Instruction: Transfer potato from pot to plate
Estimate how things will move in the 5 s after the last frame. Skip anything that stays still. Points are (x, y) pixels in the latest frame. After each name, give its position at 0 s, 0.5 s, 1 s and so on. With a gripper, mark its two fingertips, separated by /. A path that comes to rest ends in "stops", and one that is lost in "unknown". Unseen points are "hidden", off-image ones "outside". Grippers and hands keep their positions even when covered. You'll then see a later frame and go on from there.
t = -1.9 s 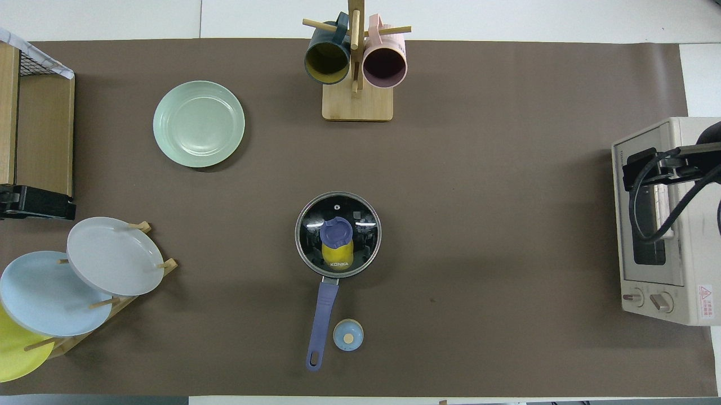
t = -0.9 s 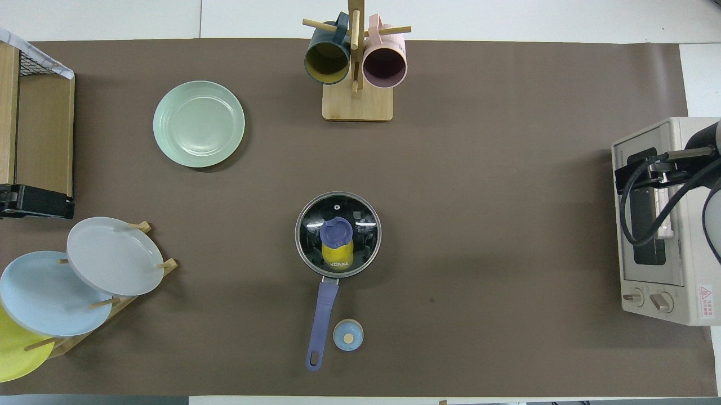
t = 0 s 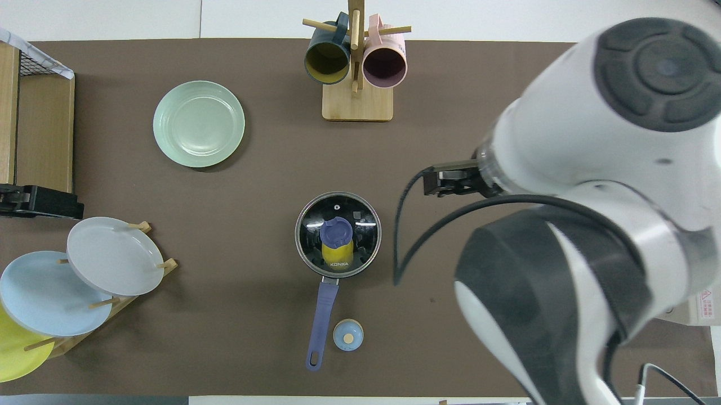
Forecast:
glass lid with blue knob: (338, 234) (338, 234) (338, 234) (338, 234) (338, 234) (339, 232) (386, 198) (470, 164) (517, 162) (524, 181) (524, 186)
robot's left gripper: (74, 209)/(8, 208) (69, 208)/(3, 208) (71, 201)/(4, 207) (73, 201)/(6, 207) (77, 203)/(11, 209) (83, 204)/(17, 210) (132, 206)/(67, 207) (264, 221)/(208, 226) (344, 218)/(301, 227) (354, 224)/(313, 234) (354, 234)/(314, 244)
robot's right gripper: (503, 185)/(442, 189) (366, 209)/(314, 211) (354, 226)/(308, 230) (360, 232)/(316, 237) (355, 234)/(323, 237) (354, 231)/(323, 234) (409, 180)/(377, 187) (497, 146)/(466, 155) (544, 150)/(516, 161) (546, 174)/(520, 183) (555, 173)/(519, 186)

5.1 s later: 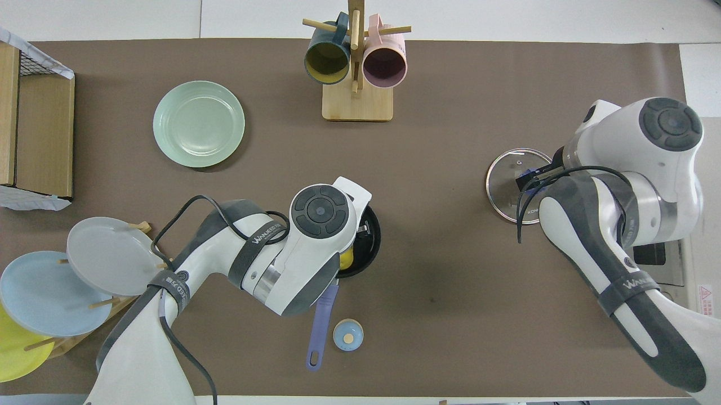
yellow potato: (337, 247) hidden hidden (340, 247) (328, 237) (255, 189) (188, 140) (190, 127) (201, 134) (210, 132) (211, 132)
robot's left gripper: (353, 234)/(313, 245) (359, 240)/(320, 250) (359, 240)/(322, 251) (352, 240)/(326, 248) (339, 227)/(311, 236) (281, 182)/(248, 192) (189, 126)/(157, 133) (203, 117)/(175, 119) (212, 128)/(186, 130) (212, 126)/(171, 127) (173, 102)/(124, 104)
robot's right gripper: (565, 169)/(524, 184) (634, 154)/(579, 168) (695, 171)/(632, 180) (679, 169)/(618, 178) (680, 189)/(617, 200) (686, 188)/(623, 198) (687, 185)/(624, 195) (695, 179)/(631, 189) (695, 178)/(633, 186) stops

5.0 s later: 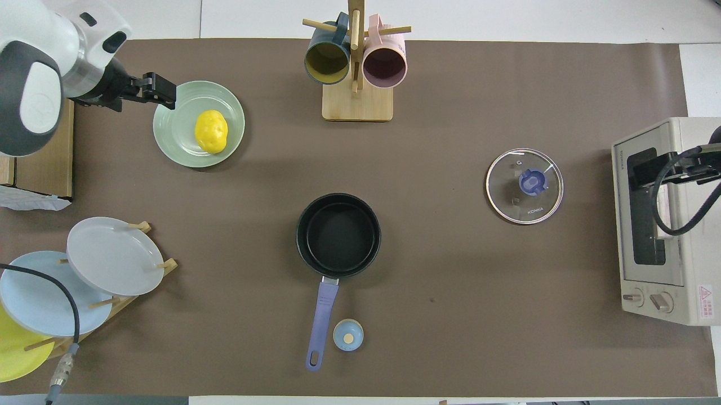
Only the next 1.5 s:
robot's left gripper: (165, 101)/(115, 103) (98, 144)/(35, 148) (110, 199)/(48, 203) (98, 185)/(33, 188)

